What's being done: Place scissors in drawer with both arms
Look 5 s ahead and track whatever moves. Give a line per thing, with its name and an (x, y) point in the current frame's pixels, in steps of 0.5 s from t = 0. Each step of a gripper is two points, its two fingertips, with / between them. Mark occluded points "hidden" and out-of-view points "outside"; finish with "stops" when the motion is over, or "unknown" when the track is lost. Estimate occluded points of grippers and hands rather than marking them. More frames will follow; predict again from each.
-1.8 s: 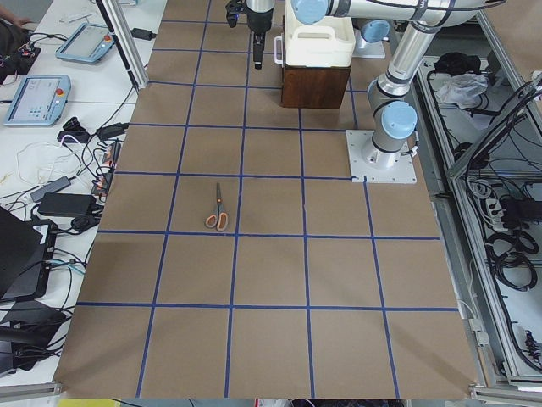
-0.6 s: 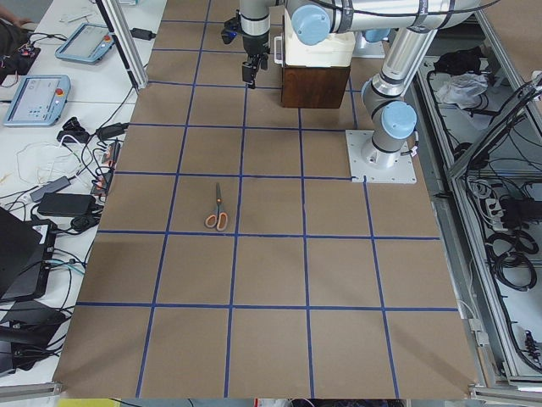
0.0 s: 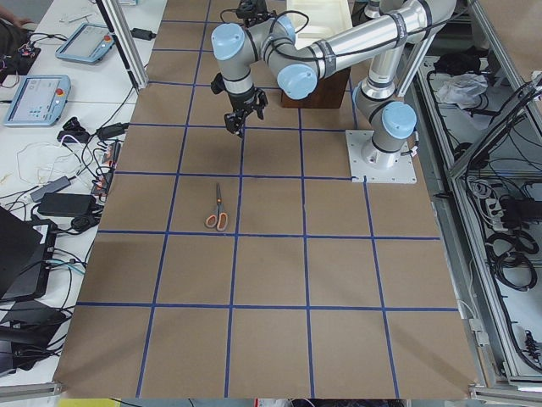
wooden drawer with white handle: (303, 56) (303, 56) (303, 56) (303, 56) (303, 56) (300, 56) (297, 56) (294, 56) stops
robot's left gripper: (242, 135)/(260, 119) (230, 169)/(251, 155) (222, 186)/(244, 175) (213, 194)/(236, 186) (210, 200)/(232, 196) (211, 204)/(233, 202) (212, 206)/(234, 205) (211, 207)/(231, 207) (212, 209)/(225, 210) (213, 210)/(222, 210) (212, 202)/(220, 203)
robot's right gripper: (274, 40)/(257, 39) (276, 44)/(257, 49) (280, 47)/(261, 53) (281, 51)/(263, 57) (280, 52)/(261, 58) (275, 56)/(257, 61) (267, 50)/(248, 52) (261, 49)/(241, 49) (261, 47)/(242, 47) (266, 49)/(247, 51) (266, 53)/(248, 55)

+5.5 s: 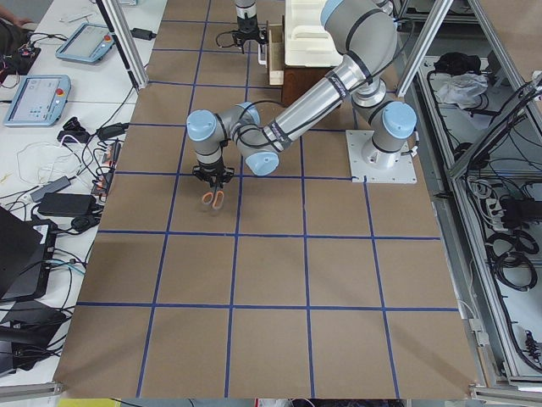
orange-handled scissors: (214, 191) (215, 181) (216, 171) (217, 169) stops
wooden drawer with white handle: (288, 56) (284, 56) (281, 56) (275, 56) (270, 56) (267, 56) (264, 56) (262, 56) stops
robot's left gripper: (214, 186)/(222, 187) (215, 181)/(223, 181) (216, 167)/(224, 168) (217, 164)/(225, 164) stops
robot's right gripper: (261, 54)/(244, 55) (258, 54)/(242, 55) (253, 54)/(237, 55) (248, 54)/(231, 54) (242, 54)/(226, 54) (238, 52)/(223, 51) (237, 52)/(222, 52) (236, 54)/(221, 53) stops

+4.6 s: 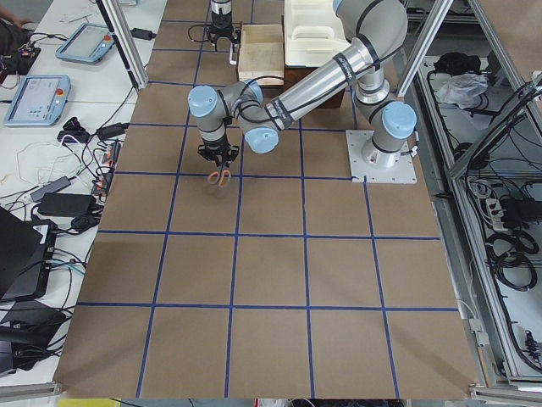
orange-handled scissors: (220, 169) (220, 169) (221, 164) (223, 151) (226, 136) (237, 107) (248, 79) (258, 53) (260, 52) (261, 54) (263, 56)
robot's left gripper: (220, 166)/(228, 166) (220, 166)/(228, 166) (220, 165)/(228, 166) (220, 162)/(228, 162) (224, 130)/(232, 130) (234, 88)/(243, 87) (247, 61)/(255, 60) (255, 51)/(263, 50) (257, 51)/(264, 50) (260, 53)/(267, 51) (260, 56)/(267, 54)
robot's right gripper: (233, 54)/(218, 53) (232, 54)/(217, 53) (233, 51)/(215, 50) (233, 31)/(213, 26) (248, 1)/outside outside outside outside stops

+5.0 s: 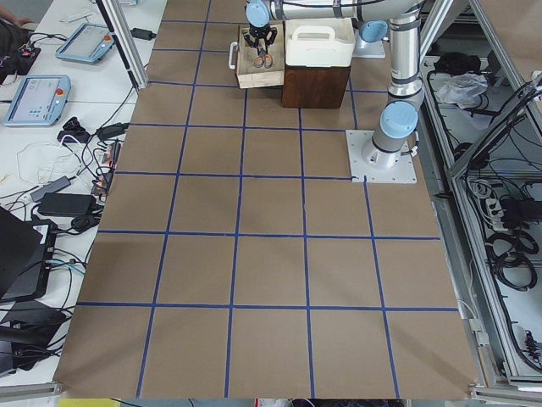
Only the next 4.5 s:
robot's left gripper: (260, 56)/(266, 54) (263, 58)/(270, 57) (264, 61)/(270, 59) (259, 60)/(271, 57) (249, 48)/(266, 45) (239, 49)/(254, 41) (246, 56)/(256, 42) (258, 52)/(262, 36) (263, 50)/(264, 33) (259, 52)/(260, 35)

